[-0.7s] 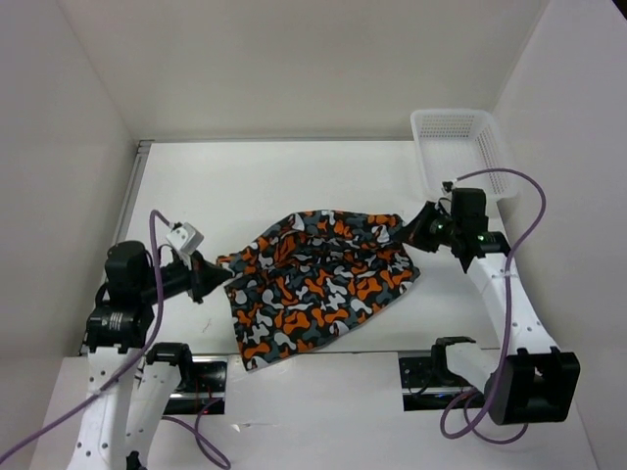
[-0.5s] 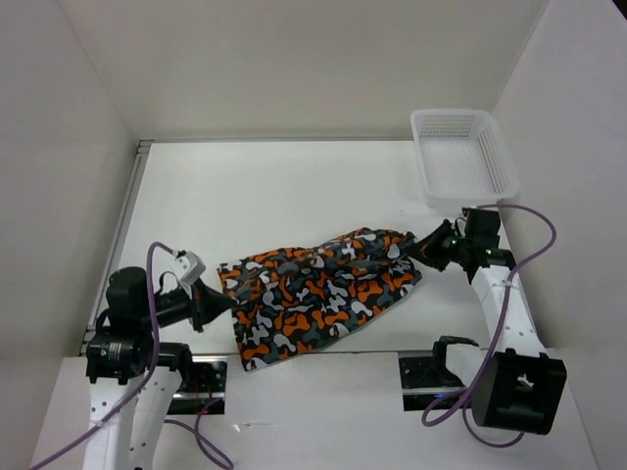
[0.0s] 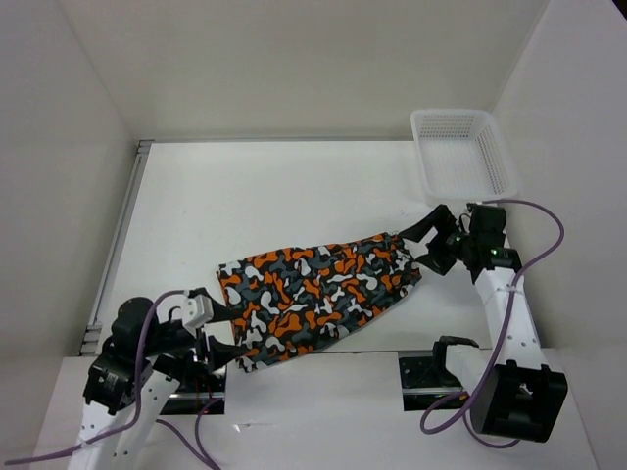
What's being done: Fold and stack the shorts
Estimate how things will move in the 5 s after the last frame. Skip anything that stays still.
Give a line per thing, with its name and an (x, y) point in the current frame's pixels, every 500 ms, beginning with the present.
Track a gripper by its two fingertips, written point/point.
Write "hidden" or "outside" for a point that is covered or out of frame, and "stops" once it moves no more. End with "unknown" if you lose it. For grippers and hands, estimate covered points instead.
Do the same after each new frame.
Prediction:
orange camouflage shorts: (309, 295) (309, 295) (308, 289) (295, 254) (291, 242) (291, 242) (291, 242) (297, 247) stops
robot's left gripper: (243, 315)/(251, 347) (245, 281)/(260, 293) (249, 270)/(264, 277) (239, 208)/(256, 212) (203, 199)/(212, 201) (205, 277)/(228, 278) (216, 268)/(216, 268) (216, 271)/(218, 272) (212, 257)/(234, 261) (225, 257)/(245, 260) (226, 254)/(245, 257)
robot's right gripper: (401, 234)/(416, 257) (385, 247)/(385, 247) (385, 277)/(385, 277) (355, 243)/(357, 244) (375, 209)/(376, 210) (369, 237)/(379, 245) (371, 242)/(371, 242) (381, 254)/(381, 254) (380, 231)/(400, 252) (386, 242)/(404, 264) (390, 254)/(390, 254)

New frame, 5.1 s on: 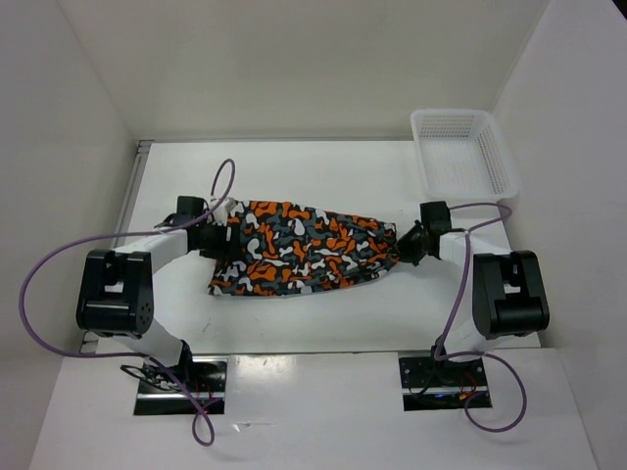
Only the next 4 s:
orange camouflage shorts: (296, 250) (302, 248) (299, 245) (284, 246) (274, 251) (271, 251) stops
robot's left gripper: (225, 254)/(244, 257) (202, 241)/(221, 242) (230, 253)/(232, 253) (232, 251)/(232, 251) (233, 251)/(233, 251) (233, 251)/(233, 251) (216, 230)/(218, 230) (256, 256)/(257, 256) (249, 252)/(253, 254)
robot's right gripper: (390, 254)/(390, 254) (398, 243)/(398, 243) (387, 218)/(387, 218) (322, 202)/(322, 202) (269, 229)/(269, 229) (229, 233)/(253, 229) (285, 239)/(286, 239) (302, 227)/(302, 227) (299, 219)/(311, 222)

